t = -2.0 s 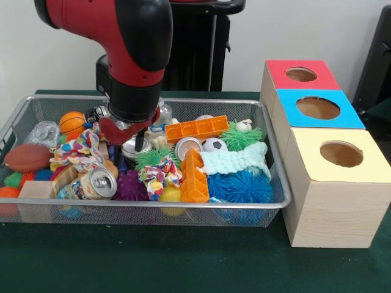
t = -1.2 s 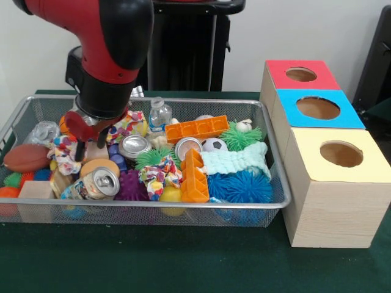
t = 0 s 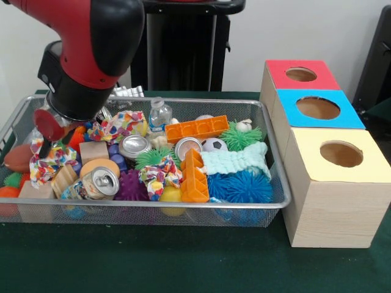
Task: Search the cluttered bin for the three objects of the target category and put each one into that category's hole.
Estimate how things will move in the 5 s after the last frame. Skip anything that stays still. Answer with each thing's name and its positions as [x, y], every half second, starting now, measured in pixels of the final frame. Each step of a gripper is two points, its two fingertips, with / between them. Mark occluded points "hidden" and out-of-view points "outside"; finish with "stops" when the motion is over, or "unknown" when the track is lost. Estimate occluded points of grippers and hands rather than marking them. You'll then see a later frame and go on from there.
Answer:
long orange building block: [194, 176] [194, 176] [194, 176] [194, 176] [194, 176] [195, 176] [212, 169] [228, 164] [235, 166] [234, 166] [231, 166]
robot gripper: [42, 157]/[64, 144] [51, 131]/[75, 118] [74, 128]/[96, 115] [110, 129]/[130, 113] [142, 159]/[162, 146] [170, 176]/[189, 164] [203, 164]/[221, 151] [229, 150]/[244, 137] [232, 148]/[247, 136] [228, 149]/[244, 136] [215, 149]/[231, 136]

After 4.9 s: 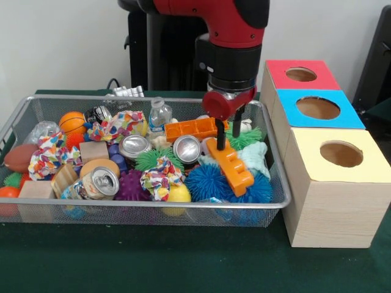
long orange building block: [230, 166] [232, 166] [232, 166] [232, 166] [232, 166] [233, 165] [236, 161] [239, 158] [235, 158] [231, 159] [232, 160]
robot gripper: [221, 150]/[236, 137] [194, 148]/[212, 135] [175, 145]/[195, 132] [161, 151]/[184, 138] [166, 166]/[190, 153] [178, 180]/[202, 166] [197, 183]/[217, 167] [210, 177]/[227, 162] [204, 177]/[221, 163] [195, 178]/[212, 164] [195, 174]/[203, 166]

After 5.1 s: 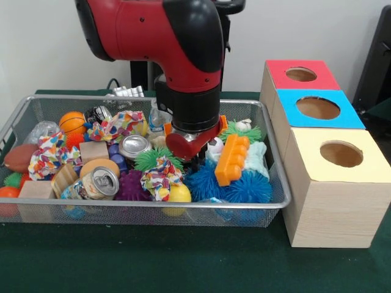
long orange building block: [232, 160] [233, 160] [238, 156] [242, 155] [233, 159] stops
blue spiky ball: [206, 182] [207, 181] [211, 155] [228, 94] [203, 96] [166, 106] [130, 119] [115, 132] [130, 155] stops
robot gripper: [195, 173]/[202, 166] [195, 172]/[202, 165] [206, 137]/[213, 131] [216, 83]/[222, 75] [193, 83]/[200, 75] [156, 92]/[163, 84] [120, 105]/[127, 97] [98, 116]/[108, 105] [92, 124]/[113, 100] [116, 118]/[137, 96] [167, 129]/[186, 111]

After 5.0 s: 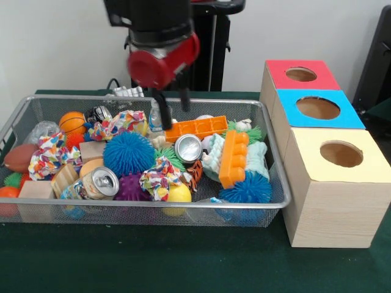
robot gripper: [167, 129]/[186, 111] [212, 165]/[225, 148] [194, 170]/[208, 154] [174, 174]/[191, 156] [173, 178]/[190, 159] [175, 179]/[191, 161] [171, 178]/[188, 160] [172, 177]/[189, 159] [179, 175]/[194, 156] [185, 178]/[198, 160] [187, 183]/[200, 164]

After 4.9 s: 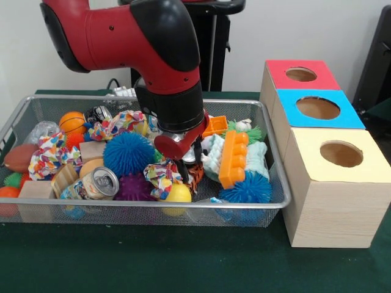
multicolored patterned cloth: [163, 178] [163, 179] [162, 178] [159, 178] [152, 178] [147, 179] [147, 180] [152, 180] [155, 178] stops
green spiky toy: [162, 162] [162, 162] [163, 162] [165, 163] [167, 166] [167, 168] [168, 169] [169, 167] [169, 167] [167, 164] [167, 164]
black soda can: [189, 153] [188, 152] [187, 152] [185, 150] [180, 148] [181, 148] [184, 148] [185, 148] [183, 148] hidden hidden
robot gripper: [186, 183]/[199, 164] [191, 187]/[202, 168] [192, 186]/[201, 167] [183, 181]/[193, 162] [167, 173]/[179, 157] [155, 176]/[170, 161] [155, 181]/[175, 165] [167, 183]/[185, 167] [178, 182]/[191, 166] [189, 178]/[203, 161] [190, 178]/[204, 161]

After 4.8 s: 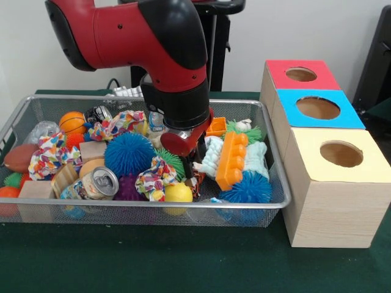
green spiky toy: [167, 164] [168, 164] [168, 164] [168, 164] [165, 164] [167, 165] [166, 165] [168, 165] [173, 166] [178, 168] [182, 169]
toy tiger: [194, 182] [194, 182] [195, 183] [194, 183] [192, 182] [188, 180] [183, 179] [184, 179] [191, 183] [198, 187] [202, 188]
robot gripper: [189, 178]/[203, 161] [191, 178]/[205, 161] [193, 179]/[203, 162] [191, 181]/[198, 164] [185, 183]/[192, 166] [177, 184]/[185, 167] [168, 186]/[178, 169] [168, 187]/[180, 171] [177, 184]/[188, 172] [187, 176]/[196, 166] [193, 172]/[203, 164]

